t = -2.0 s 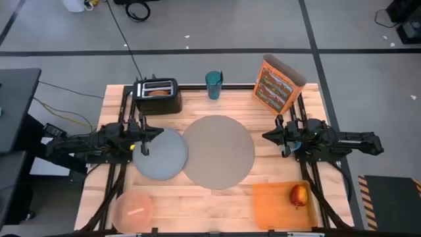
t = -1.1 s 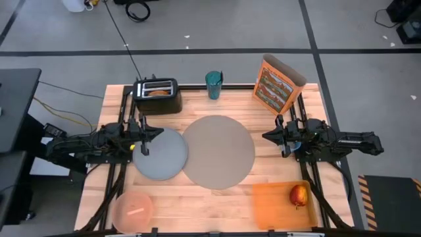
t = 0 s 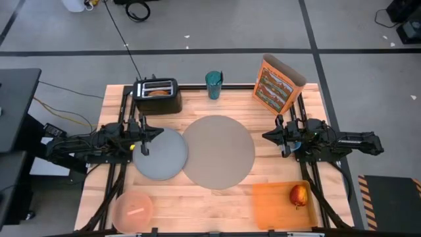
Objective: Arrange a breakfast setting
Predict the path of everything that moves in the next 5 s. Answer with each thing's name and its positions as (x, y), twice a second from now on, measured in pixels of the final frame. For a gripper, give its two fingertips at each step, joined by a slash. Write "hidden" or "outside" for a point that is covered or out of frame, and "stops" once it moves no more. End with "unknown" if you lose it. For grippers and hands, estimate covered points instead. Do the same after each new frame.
blue-gray plate: (160, 154) (160, 154) (160, 154) (160, 154) (160, 154) (162, 151) (165, 148) (171, 146) (188, 149) (211, 148) (218, 145)
robot's left gripper: (164, 130)/(164, 130) (162, 127)/(162, 128) (164, 147)/(164, 147) (178, 164)/(178, 164) (181, 174)/(181, 174) (179, 164)/(182, 169) (180, 165)/(182, 170) (179, 167)/(179, 167) (186, 174)/(186, 174) (206, 173)/(206, 173) (214, 167)/(214, 168)

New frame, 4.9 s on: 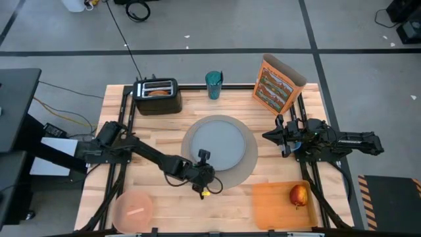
blue-gray plate: (218, 145) (220, 144) (207, 157) (194, 170) (191, 176) (189, 179) stops
robot's left gripper: (213, 169)/(213, 169) (216, 167)/(216, 168) (206, 171)/(206, 171) (181, 202)/(181, 203) (180, 204)/(180, 205) (182, 205)/(181, 209) (167, 216)/(166, 222) (145, 234)/outside (149, 220)/(153, 223) (147, 213)/(152, 216) (147, 215)/(154, 218)

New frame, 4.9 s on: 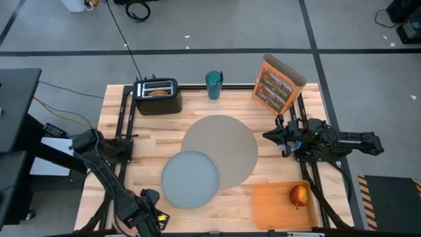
pink bowl: (133, 212) (133, 212) (134, 211) (167, 174) (205, 136) (220, 138) stops
robot's left gripper: (147, 214)/(154, 218) (150, 216)/(156, 218) (151, 219)/(151, 219) (160, 184)/(161, 184) (212, 154)/(212, 154) (214, 153)/(214, 153) (213, 153)/(213, 154) (212, 155)/(212, 156) (213, 152)/(212, 155) (208, 152)/(206, 156) (205, 163)/(204, 167)

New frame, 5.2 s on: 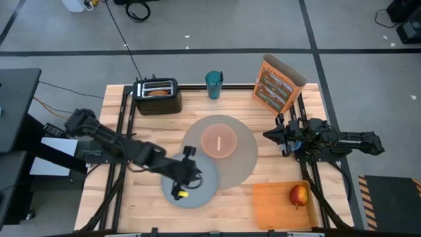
robot's right gripper: (263, 134)/(263, 133) (265, 132)/(265, 131) (263, 135)/(263, 134) (245, 164)/(244, 161) (264, 206)/(258, 195) (297, 215)/(290, 205) (305, 212)/(296, 206) (302, 204)/(296, 201) (298, 200)/(293, 198) (300, 204)/(295, 202) (297, 202)/(294, 201)

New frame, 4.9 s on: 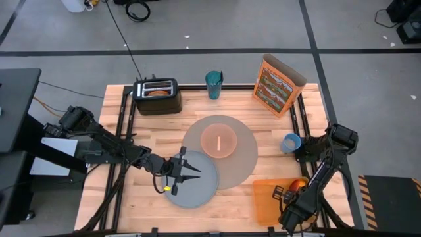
red apple: (298, 189) (293, 191) (262, 168) (231, 145) (202, 119) (194, 118) (193, 119) (196, 123) stops
robot's left gripper: (201, 172)/(200, 177) (199, 177)/(198, 182) (198, 179)/(197, 184) (196, 178)/(195, 183) (195, 177)/(194, 182) (190, 174)/(189, 179) stops
robot's right gripper: (298, 202)/(295, 200) (291, 204)/(290, 203) (270, 193)/(270, 193) (228, 144)/(228, 144) (196, 111)/(196, 111) (190, 114)/(190, 114) (190, 116)/(190, 115) (193, 120)/(193, 120) (192, 122)/(193, 120) (192, 119)/(193, 117) (191, 115)/(194, 109)

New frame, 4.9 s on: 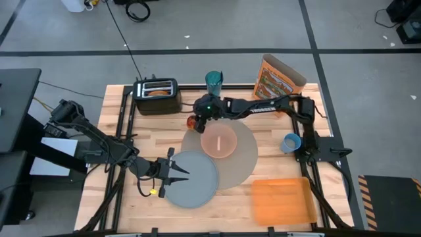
robot's right gripper: (191, 117)/(193, 111) (208, 111)/(210, 104) (226, 100)/(232, 95) (218, 74)/(225, 71) (219, 70)/(225, 68) (219, 71)/(222, 70) (220, 71)/(221, 70) (216, 71)/(217, 70) (216, 70)/(216, 69) (215, 67)/(215, 67) (227, 70)/(228, 69)

